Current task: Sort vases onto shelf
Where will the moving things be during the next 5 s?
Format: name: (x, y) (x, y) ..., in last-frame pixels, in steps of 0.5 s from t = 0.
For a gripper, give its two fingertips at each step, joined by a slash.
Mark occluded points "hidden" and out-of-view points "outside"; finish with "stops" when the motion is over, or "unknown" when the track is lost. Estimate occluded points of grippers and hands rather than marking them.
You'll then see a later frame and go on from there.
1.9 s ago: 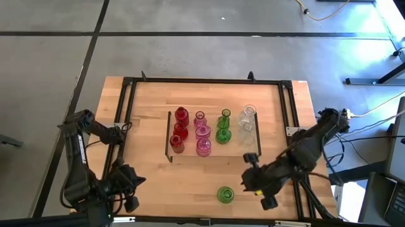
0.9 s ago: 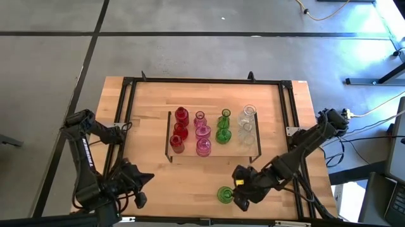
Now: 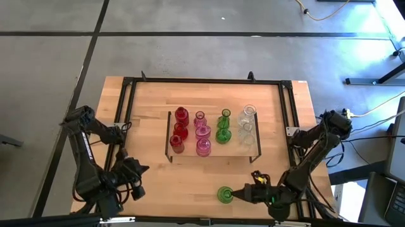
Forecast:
round green glass vase: (225, 195) (225, 195) (225, 195) (222, 194) (217, 182) (215, 164) (219, 160) (225, 158) (229, 155) (228, 155) (223, 155)
robot's left gripper: (149, 168)/(149, 168) (141, 157)/(141, 157) (141, 156)/(141, 156) (141, 157)/(141, 157) (141, 156)/(141, 156) (141, 157)/(141, 157) (141, 157)/(141, 157) (143, 177)/(143, 177) (183, 172)/(183, 172) (218, 174)/(218, 174) (223, 181)/(223, 181)
robot's right gripper: (230, 193)/(232, 193) (231, 198)/(233, 198) (231, 193)/(233, 193) (227, 196)/(229, 196) (220, 178)/(220, 178) (224, 162)/(224, 162) (223, 160)/(223, 160) (228, 157)/(228, 157) (234, 151)/(234, 151) (233, 148)/(233, 148) (230, 148)/(230, 148)

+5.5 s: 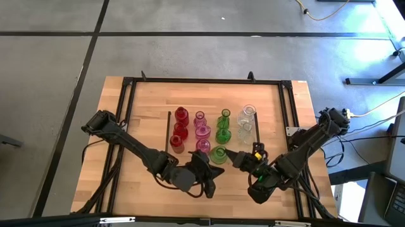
round green glass vase: (219, 155) (220, 153) (222, 151) (223, 150) stops
robot's left gripper: (224, 170)/(224, 170) (225, 168)/(225, 168) (226, 167)/(226, 167) (227, 165)/(227, 165) (226, 166)/(226, 166) (226, 166)/(226, 166) (226, 166)/(226, 166) (226, 166)/(226, 166) (226, 165)/(226, 165) (226, 164)/(226, 164) (205, 149)/(205, 149)
robot's right gripper: (226, 151)/(226, 151) (229, 149)/(229, 149) (232, 145)/(232, 145) (232, 143)/(232, 143) (232, 141)/(232, 141) (232, 139)/(232, 139) (231, 139)/(232, 139) (231, 137)/(233, 138) (229, 136)/(231, 136) (231, 134)/(233, 134) (238, 171)/(238, 171)

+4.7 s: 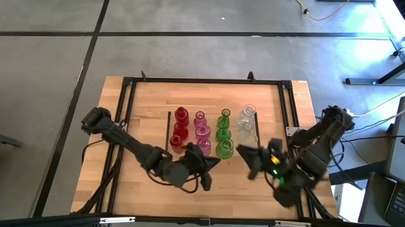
robot's left gripper: (221, 159)/(221, 159) (189, 138)/(189, 138) (155, 112)/(155, 112) (156, 114)/(156, 114) (156, 113)/(156, 113) (156, 114)/(156, 114) (155, 114)/(155, 114) (154, 117)/(154, 117) (146, 118)/(146, 118) (134, 112)/(134, 112) (132, 102)/(132, 102)
robot's right gripper: (237, 146)/(238, 145) (229, 173)/(229, 173) (219, 164)/(219, 164) (218, 159)/(218, 159) (217, 156)/(217, 156) (215, 156)/(215, 156) (203, 155)/(203, 155) (202, 160)/(202, 160) (228, 153)/(228, 153) (262, 124)/(262, 124) (284, 100)/(284, 100)

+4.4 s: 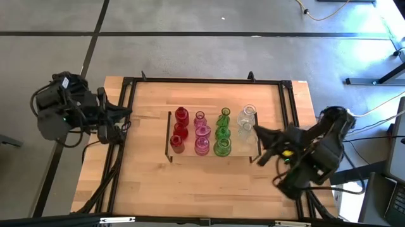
robot's left gripper: (134, 112)/(134, 112) (133, 107)/(133, 107) (137, 104)/(137, 104) (147, 134)/(147, 134) (149, 144)/(149, 144) (157, 134)/(157, 134) (160, 126)/(160, 126) (159, 119)/(159, 119) stops
robot's right gripper: (255, 128)/(255, 128) (280, 105)/(280, 105) (291, 90)/(291, 90) (294, 86)/(294, 86) (293, 86)/(293, 86) (288, 93)/(288, 93) (288, 93)/(288, 93) (283, 100)/(283, 100) (280, 117)/(280, 117) (267, 123)/(267, 123) (264, 127)/(264, 127)

